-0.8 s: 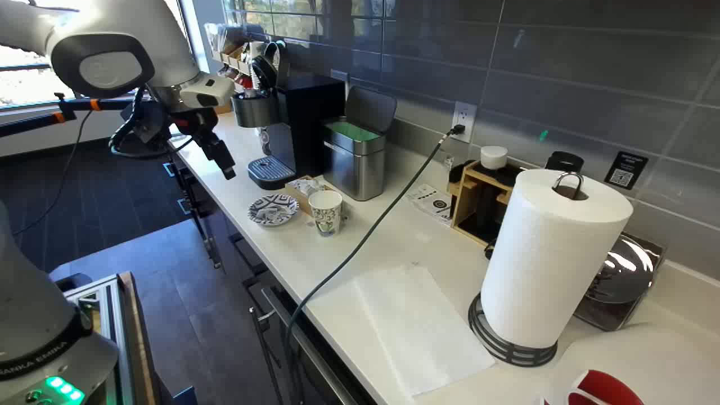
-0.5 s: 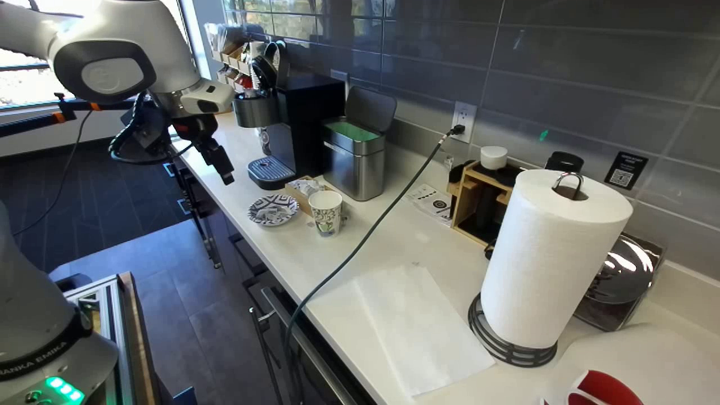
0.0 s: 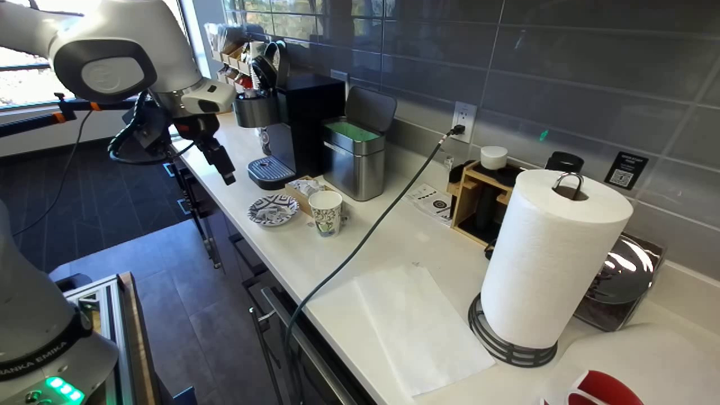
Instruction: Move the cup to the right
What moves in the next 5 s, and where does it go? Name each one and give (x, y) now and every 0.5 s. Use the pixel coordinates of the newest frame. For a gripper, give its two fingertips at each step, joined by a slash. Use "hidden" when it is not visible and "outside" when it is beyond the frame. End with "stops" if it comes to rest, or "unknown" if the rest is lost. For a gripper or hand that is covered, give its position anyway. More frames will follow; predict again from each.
gripper: (232, 183)/(215, 165) (246, 215)/(234, 193) (269, 225)/(261, 201) (269, 225)/(261, 201) (268, 211)/(265, 188) (289, 197)/(287, 180) (312, 205)/(311, 191) (313, 212)/(312, 197) (320, 213)/(322, 198) (322, 215)/(323, 210) (322, 207)/(322, 207)

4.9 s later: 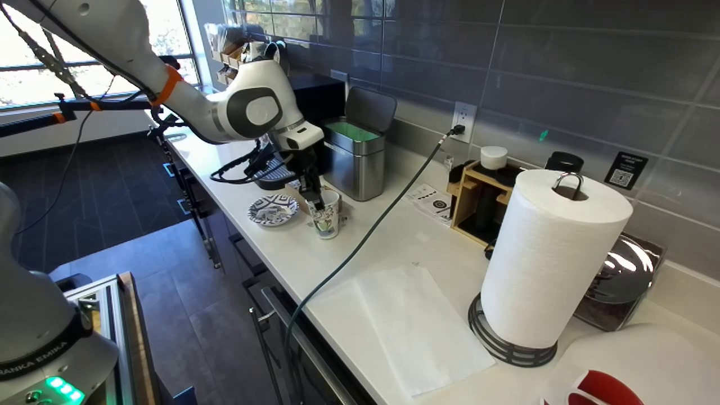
patterned paper cup: (325, 214) (332, 204) (338, 195) (358, 192) (388, 202) (406, 237) (416, 249) (431, 238) (438, 233) (436, 239) (435, 245)
gripper: (322, 209)/(322, 208) (333, 197)/(334, 196) (330, 190)/(331, 189) (334, 187)/(335, 186) (379, 195)/(379, 194) (396, 232)/(397, 232) (405, 242)/(406, 241) (418, 235)/(419, 235) (428, 221)/(429, 220) (426, 230)/(427, 230) (422, 237)/(425, 235)

